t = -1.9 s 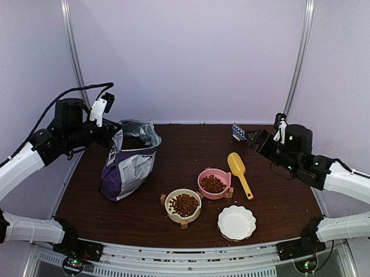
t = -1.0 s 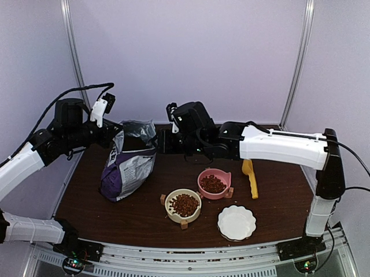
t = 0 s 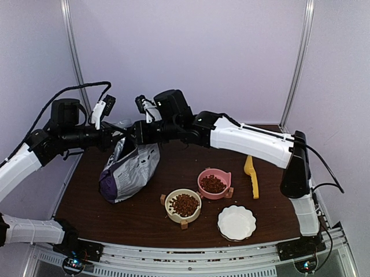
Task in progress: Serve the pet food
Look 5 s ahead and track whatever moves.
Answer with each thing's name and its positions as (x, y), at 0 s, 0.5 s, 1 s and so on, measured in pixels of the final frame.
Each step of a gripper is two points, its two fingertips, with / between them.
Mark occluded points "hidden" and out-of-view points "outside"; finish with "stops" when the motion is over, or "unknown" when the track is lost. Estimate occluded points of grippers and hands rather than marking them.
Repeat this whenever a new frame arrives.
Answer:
purple puppy food bag: (129, 164) (131, 167) (132, 170) (132, 173) (127, 174) (120, 189) (136, 202) (149, 201) stops
robot's left gripper: (127, 133)/(127, 133) (104, 114)/(117, 119) (100, 121)/(116, 128) (93, 123)/(110, 130) (86, 129)/(106, 135) (81, 98)/(102, 101) (105, 118)/(117, 126) (115, 137)/(126, 144) (103, 136)/(118, 139) (97, 135)/(114, 135) (97, 135)/(114, 136)
robot's right gripper: (126, 136)/(132, 135) (132, 134)/(148, 135) (131, 137)/(153, 142) (139, 143)/(163, 151) (129, 141)/(130, 141) (116, 155)/(116, 155) (127, 168)/(127, 168) (133, 153)/(134, 153) (149, 139)/(164, 133) (153, 169)/(180, 158) (136, 170)/(159, 161)

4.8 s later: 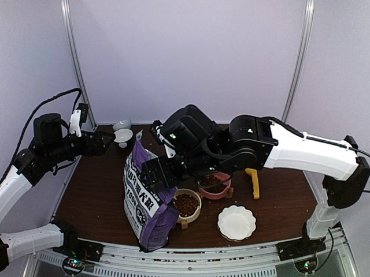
purple puppy food bag: (149, 198) (147, 197) (150, 200) (167, 209) (173, 208) stops
robot's left gripper: (98, 135)/(114, 136) (94, 135)/(111, 136) (88, 129)/(102, 134) (113, 140)/(118, 152) (135, 156)/(133, 165) (140, 166)/(140, 166) (138, 167)/(138, 167) (137, 164)/(137, 165) (140, 162)/(140, 164) stops
robot's right gripper: (142, 177)/(171, 165) (136, 170)/(147, 165) (143, 172)/(144, 171) (164, 181)/(165, 180) (171, 177)/(171, 177) (172, 174)/(176, 161) (150, 176)/(160, 160) (156, 169)/(156, 169) (153, 171)/(153, 171) (146, 170)/(150, 166) (145, 167)/(146, 167)

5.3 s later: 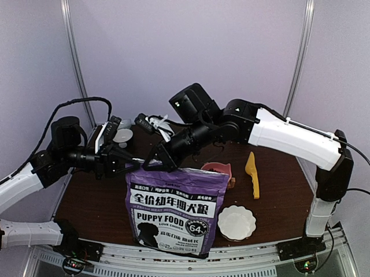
robot's left gripper: (140, 163)/(139, 165) (139, 164)/(139, 164) (140, 162)/(139, 165) (148, 165)/(148, 168) stops
robot's right gripper: (145, 167)/(145, 167) (144, 168)/(146, 167) (154, 170)/(154, 170) (154, 170)/(154, 170) (157, 174)/(160, 171) (163, 173)/(165, 172) (171, 174)/(172, 174) (178, 175)/(178, 175) (184, 176)/(186, 174) (187, 176)/(188, 174) (190, 176)/(191, 176)

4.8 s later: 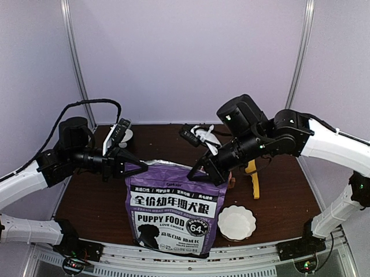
robot's left gripper: (146, 166)/(146, 166) (146, 166)/(146, 166) (146, 166)/(146, 166) (146, 166)/(146, 166) (145, 166)/(145, 166) (142, 140)/(142, 156) (159, 153)/(159, 169) (172, 166)/(170, 175) (177, 170)/(176, 173) (184, 173)/(184, 173) (168, 168)/(168, 169)
robot's right gripper: (190, 176)/(190, 176) (199, 176)/(199, 176) (202, 176)/(202, 176) (207, 177)/(208, 177) (216, 177)/(216, 177) (207, 179)/(215, 169) (193, 177)/(198, 171) (194, 174)/(194, 173) (194, 174)/(194, 174) (194, 174)/(195, 173) (198, 171)/(199, 171)

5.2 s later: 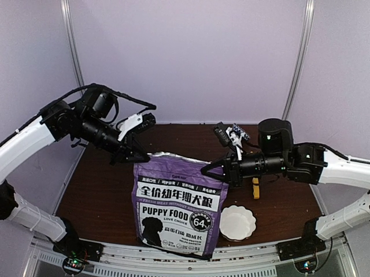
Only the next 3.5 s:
purple puppy food bag: (179, 205) (183, 204) (180, 205) (167, 201) (128, 187) (104, 161) (101, 156) (101, 155)
robot's left gripper: (148, 158)/(148, 159) (131, 143)/(134, 149) (182, 150)/(183, 165) (178, 167)/(178, 167) (118, 150)/(118, 150) (91, 129)/(91, 129) (87, 113)/(106, 115) (44, 130)/(64, 123)
robot's right gripper: (202, 169)/(203, 169) (206, 169)/(207, 169) (203, 170)/(203, 169) (199, 165)/(204, 158) (211, 144)/(224, 137) (226, 133)/(242, 132) (235, 130)/(254, 132) (271, 128)/(290, 135)

